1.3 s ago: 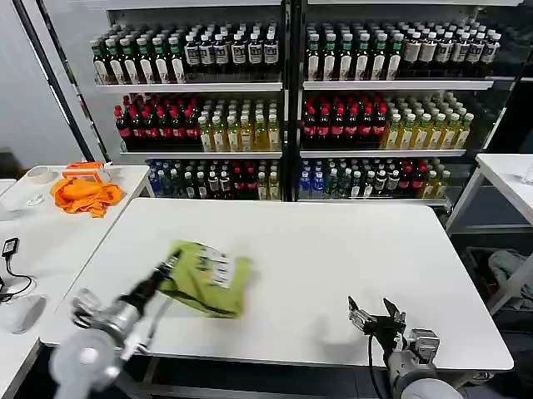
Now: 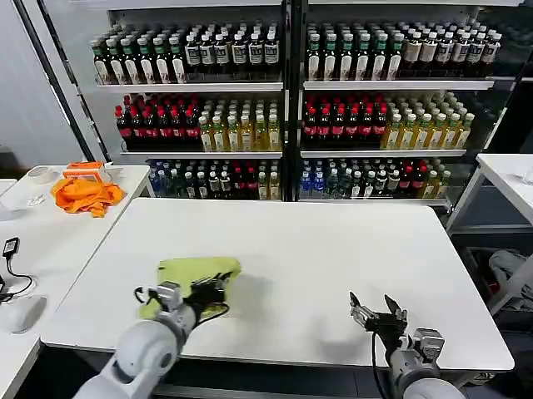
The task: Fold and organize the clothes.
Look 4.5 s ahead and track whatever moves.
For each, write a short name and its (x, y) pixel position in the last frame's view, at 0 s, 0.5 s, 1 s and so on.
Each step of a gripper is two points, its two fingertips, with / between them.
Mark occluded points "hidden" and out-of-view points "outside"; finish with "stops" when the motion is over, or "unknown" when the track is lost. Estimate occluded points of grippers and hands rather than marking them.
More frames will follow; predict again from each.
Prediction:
lime green T-shirt: (192, 286) (226, 286) (240, 286) (240, 286) (241, 285) (269, 276) (299, 266) (306, 264) stops
robot's left gripper: (230, 272)/(231, 272) (274, 264)/(300, 269) (242, 247)/(267, 248) (197, 255)/(223, 252) (188, 263)/(215, 260) (188, 264)/(215, 261) (193, 263)/(220, 261) (192, 262)/(220, 261) (192, 258)/(221, 259) (197, 256)/(226, 258)
robot's right gripper: (352, 294)/(381, 297) (349, 289)/(378, 290) (312, 279)/(339, 280) (285, 273)/(285, 274) (276, 273)/(276, 273) (294, 264)/(294, 264) (326, 249)/(350, 250) (352, 240)/(379, 238) (368, 256)/(399, 254) (371, 263)/(403, 261)

